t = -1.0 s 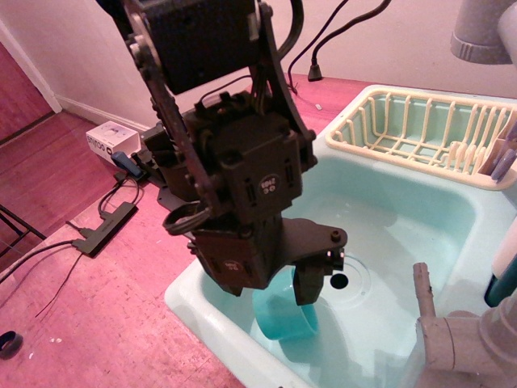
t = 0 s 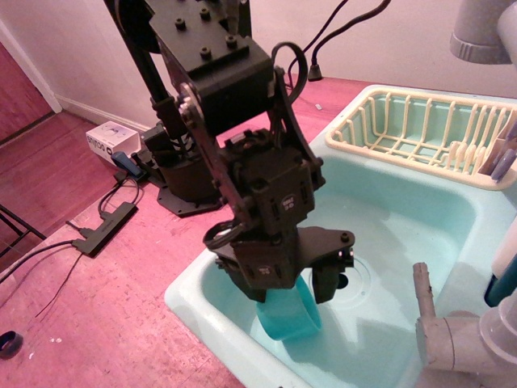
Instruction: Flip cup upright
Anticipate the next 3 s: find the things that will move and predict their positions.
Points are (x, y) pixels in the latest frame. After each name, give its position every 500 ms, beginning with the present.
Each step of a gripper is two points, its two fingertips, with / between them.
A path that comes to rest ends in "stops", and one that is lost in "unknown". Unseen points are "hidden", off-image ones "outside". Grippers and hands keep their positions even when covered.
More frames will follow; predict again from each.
teal plastic cup: (288, 306) (300, 323) (307, 332) (288, 320) stops
black robot gripper: (260, 301)/(323, 302) (237, 316)/(289, 332) (233, 324)/(283, 343) (223, 313)/(276, 329) (221, 302)/(280, 318) stops

